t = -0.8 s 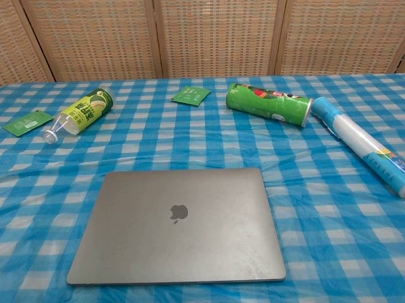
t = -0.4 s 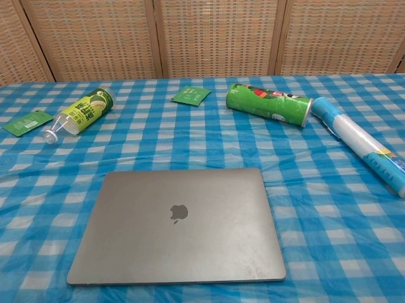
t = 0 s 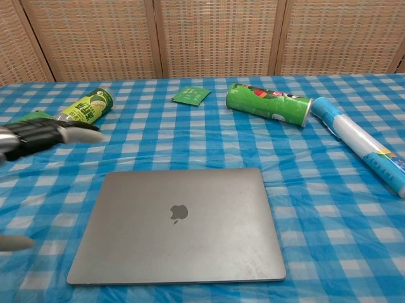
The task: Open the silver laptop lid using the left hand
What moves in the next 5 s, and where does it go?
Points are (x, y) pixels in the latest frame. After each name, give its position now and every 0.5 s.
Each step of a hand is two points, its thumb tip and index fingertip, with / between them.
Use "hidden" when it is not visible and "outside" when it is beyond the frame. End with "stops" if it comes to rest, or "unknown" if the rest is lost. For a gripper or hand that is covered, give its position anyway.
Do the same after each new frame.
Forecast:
silver laptop: (180, 223) (180, 223) (180, 223) (180, 223) (180, 220) (181, 215) (185, 205) (188, 195) (187, 184) (186, 174) (187, 170)
left robot hand: (33, 243)/(103, 137) (116, 275)/(190, 189) (163, 288)/(233, 210) (177, 291)/(246, 215) (180, 286)/(242, 214) (183, 277)/(241, 212) (186, 248)/(240, 197) (189, 210)/(239, 169) (188, 177)/(230, 138) (185, 155)/(210, 135) (188, 137)/(204, 131)

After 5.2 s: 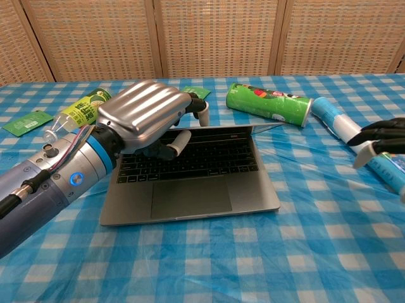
silver laptop: (188, 169) (190, 169) (191, 170) (190, 165) (190, 153) (189, 143) stops
left robot hand: (189, 132)/(205, 127) (190, 127)/(207, 123) (193, 125)/(209, 120) (189, 112)/(204, 107) (168, 80)/(186, 61) (141, 55)/(164, 19) (134, 53)/(159, 25) (135, 49)/(160, 31) (139, 46)/(161, 30) (137, 38)/(156, 1) outside
right robot hand: (401, 198)/(355, 167) (329, 200)/(290, 182) (287, 209)/(258, 202) (277, 217)/(251, 212) (275, 220)/(250, 216) (274, 222)/(249, 218) (274, 222)/(250, 219) (274, 222)/(250, 219) (275, 222)/(251, 219) (278, 228)/(251, 218) (291, 155)/(253, 122)

